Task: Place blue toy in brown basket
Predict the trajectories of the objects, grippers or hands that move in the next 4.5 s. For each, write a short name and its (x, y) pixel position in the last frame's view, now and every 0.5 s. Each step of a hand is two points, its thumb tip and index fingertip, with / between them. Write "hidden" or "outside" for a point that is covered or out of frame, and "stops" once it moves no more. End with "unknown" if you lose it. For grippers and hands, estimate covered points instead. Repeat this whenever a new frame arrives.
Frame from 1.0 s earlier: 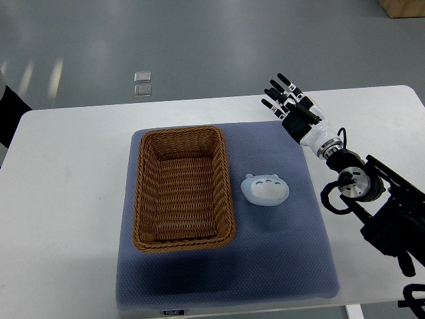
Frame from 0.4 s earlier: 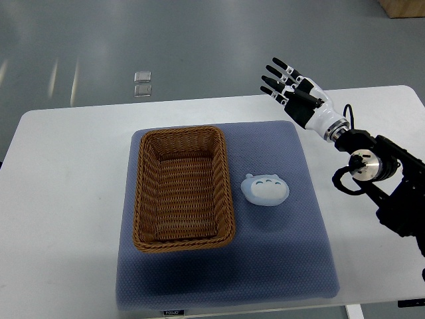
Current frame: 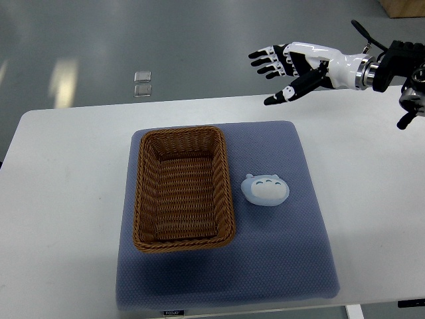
blue plush toy: (265, 190) (265, 190) (265, 190) (265, 190) (266, 191) (251, 147) (199, 141) (166, 183) (168, 196) (169, 202)
five-fingered robot hand: (265, 102)/(249, 56) (290, 173)/(250, 138) (280, 195)/(248, 158) (275, 207)/(246, 171) (268, 203)/(256, 175) (253, 156)/(242, 130) (202, 150)/(190, 122) (170, 182)/(153, 152) (174, 172)/(147, 134) (182, 140)/(154, 94)

